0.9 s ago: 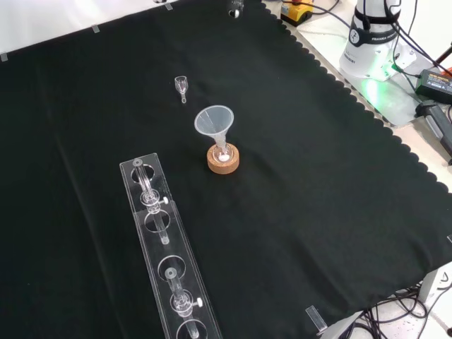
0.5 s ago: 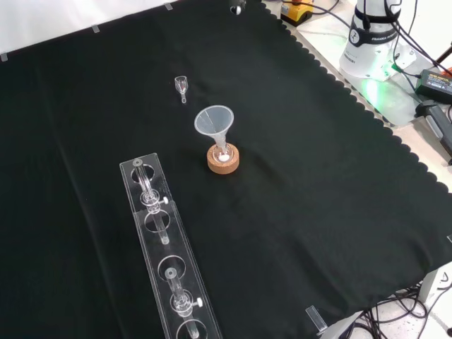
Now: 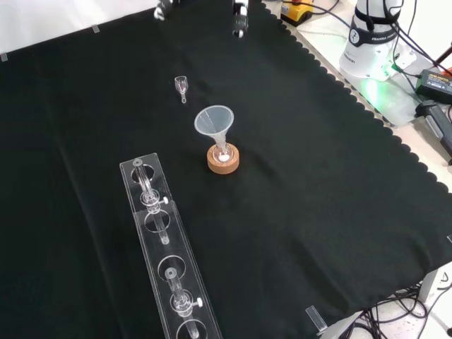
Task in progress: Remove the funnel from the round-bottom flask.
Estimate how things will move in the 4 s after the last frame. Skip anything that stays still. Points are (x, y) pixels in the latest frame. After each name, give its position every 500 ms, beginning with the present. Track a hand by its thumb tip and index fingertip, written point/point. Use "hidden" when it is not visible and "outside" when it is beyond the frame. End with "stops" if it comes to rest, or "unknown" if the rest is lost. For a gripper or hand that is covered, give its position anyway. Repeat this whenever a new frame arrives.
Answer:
translucent plastic funnel: (215, 126) (215, 126) (215, 126) (215, 126) (215, 126) (215, 125) (214, 125) (218, 121) (225, 114)
glass round-bottom flask: (222, 152) (222, 152) (222, 152) (222, 152) (222, 152) (222, 152) (222, 152) (223, 146) (223, 137)
cork ring stand: (223, 159) (223, 159) (223, 159) (223, 159) (223, 159) (223, 159) (223, 159) (223, 153) (223, 144)
white five-fingered robot hand: (239, 36)/(161, 18) (238, 62)/(158, 52) (236, 83)/(162, 83) (236, 106)/(169, 112) (237, 131)/(173, 140) (237, 138)/(176, 144) (236, 141)/(180, 143) (238, 139)/(187, 137) (242, 133)/(198, 126)

